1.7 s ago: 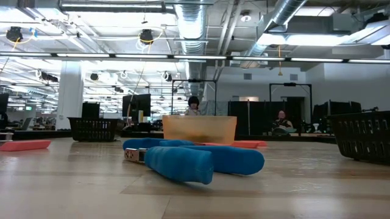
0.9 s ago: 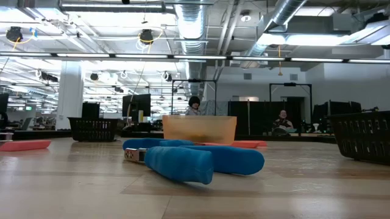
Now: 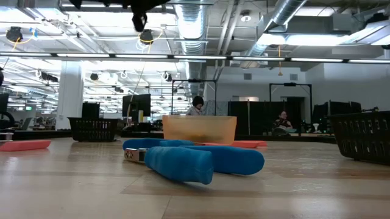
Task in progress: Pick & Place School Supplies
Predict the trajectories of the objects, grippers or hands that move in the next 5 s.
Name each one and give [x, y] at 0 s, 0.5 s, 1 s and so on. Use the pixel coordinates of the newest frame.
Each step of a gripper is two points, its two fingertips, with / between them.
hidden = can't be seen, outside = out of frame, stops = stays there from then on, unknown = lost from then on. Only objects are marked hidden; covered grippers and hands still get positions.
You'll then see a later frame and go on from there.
blue-handled hole punch: [162, 145] [162, 145] [162, 145] [162, 145] [162, 145] [165, 146] [167, 139] [178, 84] [135, 75] [103, 99] [92, 113]
blue-handled hole punch: [196, 162] [196, 162] [196, 162] [196, 162] [196, 162] [195, 162] [189, 161] [186, 161] stops
robot's left gripper: outside [168, 6]/outside [175, 68]/[180, 59] [149, 132]/[155, 127] [154, 139]/[159, 134] [158, 156]/[164, 151] [156, 167]/[158, 166] [177, 94]/[179, 91] [129, 78]/[130, 77] [93, 100]/[95, 100] [83, 119]/[86, 118]

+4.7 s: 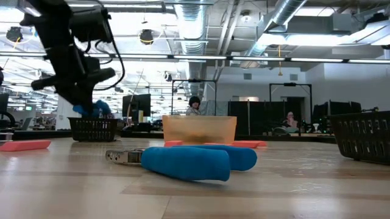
blue-handled hole punch: [93, 110] [92, 114] [92, 116] [99, 115] [103, 112] [106, 108] [107, 106] [105, 107] [103, 111] [100, 123] [99, 134]
black plastic basket: [93, 129] [97, 128] [101, 126] [101, 129] stops
robot's left gripper: [87, 113]/[90, 113] [85, 119]/[87, 119] [86, 119]/[88, 119] [92, 119]/[94, 119] [101, 110]/[103, 109] [101, 109]/[103, 109] [102, 109]/[104, 108] [100, 110]/[101, 110] [97, 115]/[99, 115] [92, 118]/[101, 117] [113, 105]/[124, 98]

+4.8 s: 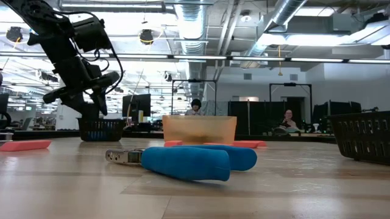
robot's left gripper: [94, 117]/[107, 113] [142, 73]/[148, 63] [147, 30]/[144, 12] [146, 32]/[134, 13] [153, 72]/[144, 56] [182, 76]/[178, 61] [193, 48]/[193, 33] [190, 54]/[189, 40] [191, 56]/[191, 43] [185, 69]/[183, 56] [218, 99]/[212, 86]

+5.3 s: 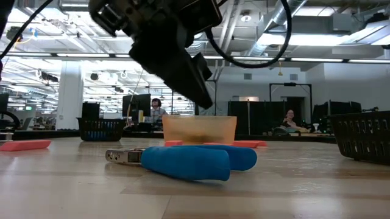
blue-handled hole punch: [186, 161] [187, 161] [189, 162] [189, 162] [216, 117] [208, 83] [165, 83] [127, 91] [110, 97] [106, 105] [104, 113]
robot's left gripper: [208, 107]/[200, 100] [203, 157]/[193, 149] [212, 149]/[203, 138] [212, 187]/[208, 187] [234, 144]/[235, 143] [219, 86]/[221, 85] [160, 87]/[162, 87] [120, 94]/[123, 93] [106, 99]/[108, 99] [101, 106]/[103, 106] [99, 117]/[101, 117]

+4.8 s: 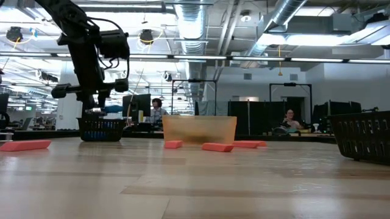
blue-handled hole punch: [105, 110] [104, 117] [99, 123] [98, 127] stops
robot's left gripper: [100, 114]/[102, 114] [98, 120]/[101, 120] [91, 126]/[94, 125] [91, 125]/[100, 124] [137, 68]/[143, 62] [152, 22]/[155, 14] [169, 1]/outside [182, 20]/[184, 9] [185, 25]/[187, 14] [183, 28]/[186, 18] [183, 30]/[186, 20]
robot's right gripper: outside outside outside outside outside outside [252, 21]/[252, 31] [255, 59]/[255, 60] [257, 109]/[257, 109] [257, 131]/[257, 131] [258, 133]/[258, 133]

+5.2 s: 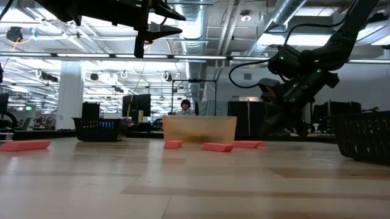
robot's right gripper: [259, 135]/[259, 135] [259, 135]/[259, 135] [241, 121]/[241, 121] [248, 136]/[248, 136] [248, 139]/[248, 139] [246, 136]/[246, 136] [250, 139]/[250, 139] [245, 134]/[245, 134] [250, 139]/[250, 139] [255, 144]/[255, 144] [257, 145]/[257, 145]

